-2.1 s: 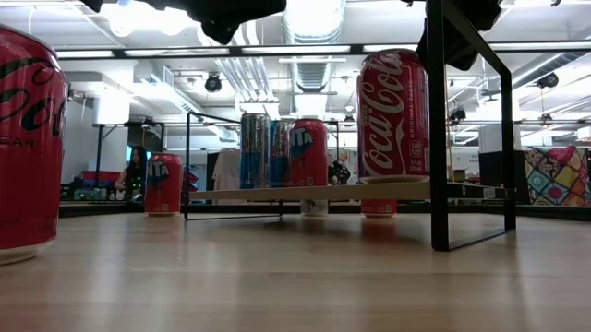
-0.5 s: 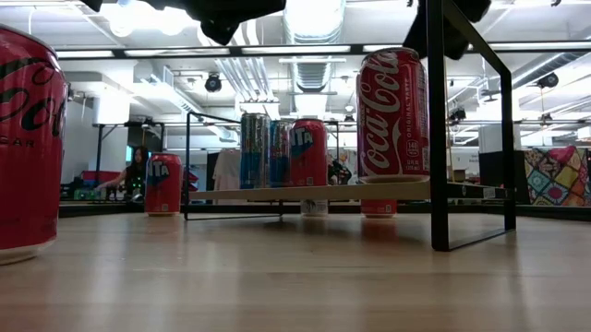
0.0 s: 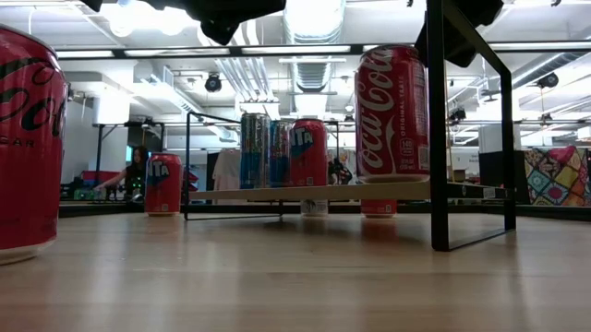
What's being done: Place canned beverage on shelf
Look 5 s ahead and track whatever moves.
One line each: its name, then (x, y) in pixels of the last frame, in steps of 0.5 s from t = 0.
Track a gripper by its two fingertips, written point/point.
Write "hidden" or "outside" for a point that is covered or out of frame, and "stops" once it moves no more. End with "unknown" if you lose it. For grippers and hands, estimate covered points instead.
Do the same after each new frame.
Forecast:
robot's right gripper: (410, 70)/(410, 70) (413, 64)/(413, 64) (410, 53)/(410, 53) (364, 8)/(364, 8) (360, 40)/(360, 40) (363, 44)/(363, 45) (369, 55)/(369, 56) (373, 60)/(373, 60) (375, 64)/(375, 65) (371, 53)/(371, 53) (360, 46)/(360, 46)

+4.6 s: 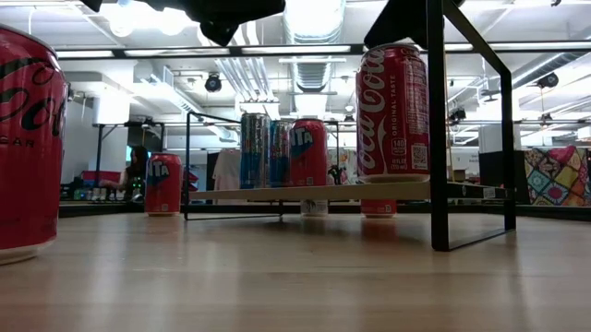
robot's left gripper: (282, 4)/(281, 0) (286, 14)/(285, 12) (314, 44)/(314, 43) (328, 53)/(329, 52) (330, 48)/(330, 47) (330, 46)/(331, 44) (341, 64)/(342, 63) (355, 78)/(357, 77) (357, 76)/(359, 76) (358, 75)/(360, 74) (356, 95)/(358, 94)
robot's right gripper: (367, 46)/(367, 46) (357, 36)/(357, 36) outside outside (393, 1)/(393, 1) stops

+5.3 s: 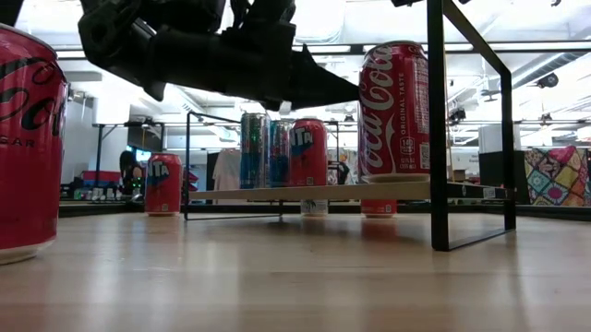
robot's left gripper: (359, 92)/(361, 91) (352, 86)/(354, 86) (319, 47)/(321, 47) outside outside outside outside outside (288, 12)/(288, 11) (317, 38)/(316, 37) (348, 40)/(348, 38)
robot's right gripper: (393, 1)/(393, 1) (383, 25)/(383, 25) (402, 43)/(402, 43) (405, 70)/(405, 70) (401, 81)/(401, 81) (397, 75)/(397, 75) (397, 74)/(397, 74) (388, 70)/(388, 71) (382, 65)/(382, 65) (372, 38)/(372, 38) (370, 28)/(370, 28)

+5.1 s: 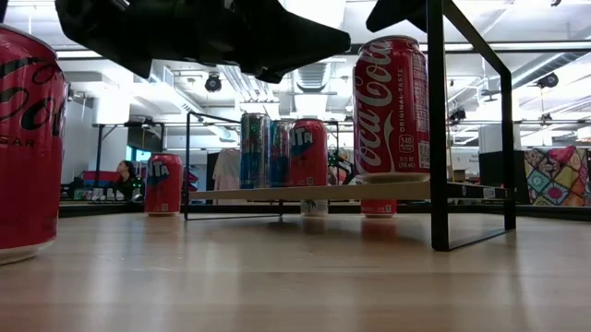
red Coca-Cola can: (392, 110) (395, 110) (402, 110) (407, 111) stops
robot's left gripper: (348, 40)/(348, 38) (354, 50)/(353, 48) (369, 60)/(369, 58) (362, 61)/(363, 59) (361, 59)/(361, 57) (360, 60)/(361, 58) (360, 60)/(361, 58) (360, 60)/(361, 58) (349, 46)/(350, 44) outside outside
robot's right gripper: (369, 28)/(369, 28) (368, 26)/(368, 26) (369, 25)/(369, 26) (414, 70)/(414, 70) (404, 63)/(404, 63) (402, 70)/(402, 70) (404, 70)/(404, 70) (403, 67)/(403, 67) (403, 59)/(403, 59) (380, 21)/(380, 21) (357, 10)/(357, 10)

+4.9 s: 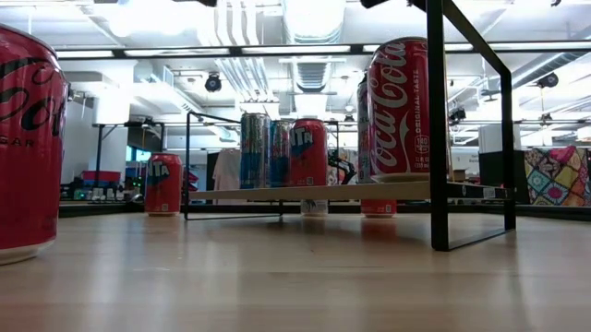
robot's left gripper: outside outside outside outside (209, 18)/(210, 19) (210, 20)/(210, 21) (209, 28)/(210, 29) (209, 24)/(210, 24) stops
robot's right gripper: (362, 5)/(362, 5) (343, 39)/(343, 39) (341, 70)/(341, 70) (334, 88)/(334, 88) (312, 112)/(312, 112) (314, 122)/(314, 122) (309, 124)/(314, 126) (302, 124)/(328, 132) (298, 147)/(326, 153) (301, 150)/(324, 155) (305, 147)/(324, 152)

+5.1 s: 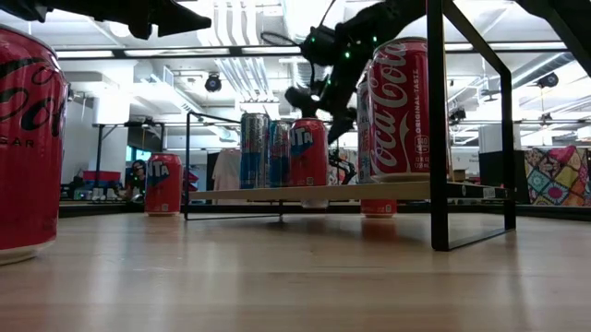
slim silver can with palm print: (315, 169) (313, 135) (308, 98) (298, 63) (273, 23) (269, 13) (264, 48) (271, 63) (302, 72) (311, 74) (318, 65)
robot's right gripper: (304, 141)/(323, 146) (303, 103)/(321, 108) (300, 68)/(317, 74) (292, 31)/(309, 41) outside/(289, 2) outside (254, 3)/(282, 26) (257, 17)/(288, 35) (282, 28)/(312, 41) (289, 30)/(317, 41) (296, 22)/(323, 34)

